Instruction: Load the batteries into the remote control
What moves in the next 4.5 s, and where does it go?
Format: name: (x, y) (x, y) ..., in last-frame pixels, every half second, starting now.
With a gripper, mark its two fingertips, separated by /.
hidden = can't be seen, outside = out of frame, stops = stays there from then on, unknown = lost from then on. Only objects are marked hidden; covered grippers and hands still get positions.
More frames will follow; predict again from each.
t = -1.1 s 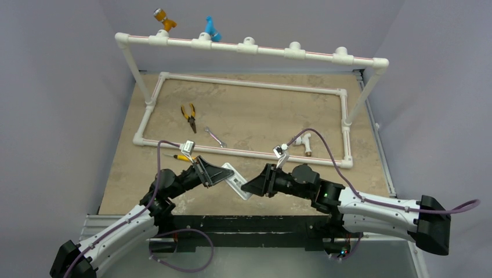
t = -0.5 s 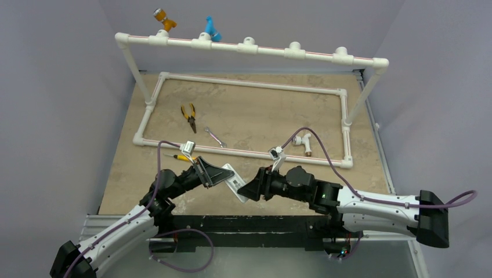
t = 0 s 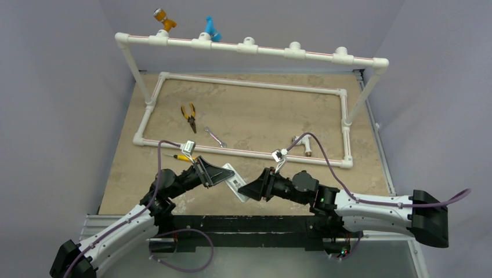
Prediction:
white remote control: (235, 183) (235, 183) (239, 182) (250, 180) (256, 182) (254, 185) (254, 182) (251, 187) stops
robot's left gripper: (233, 172)/(233, 171) (233, 171)/(233, 171) (233, 171)/(234, 170) (231, 175)/(235, 171) (216, 178)/(226, 175) (212, 180)/(224, 177) (211, 181)/(223, 177) (211, 181)/(223, 177) (210, 181)/(223, 178) (203, 181)/(218, 178)
robot's right gripper: (238, 190)/(242, 188) (237, 190)/(240, 189) (240, 189)/(242, 188) (254, 182)/(257, 181) (260, 192)/(263, 189) (258, 189)/(261, 186) (256, 188)/(259, 184) (248, 198)/(258, 187) (258, 177)/(275, 170) (277, 168)/(293, 168)

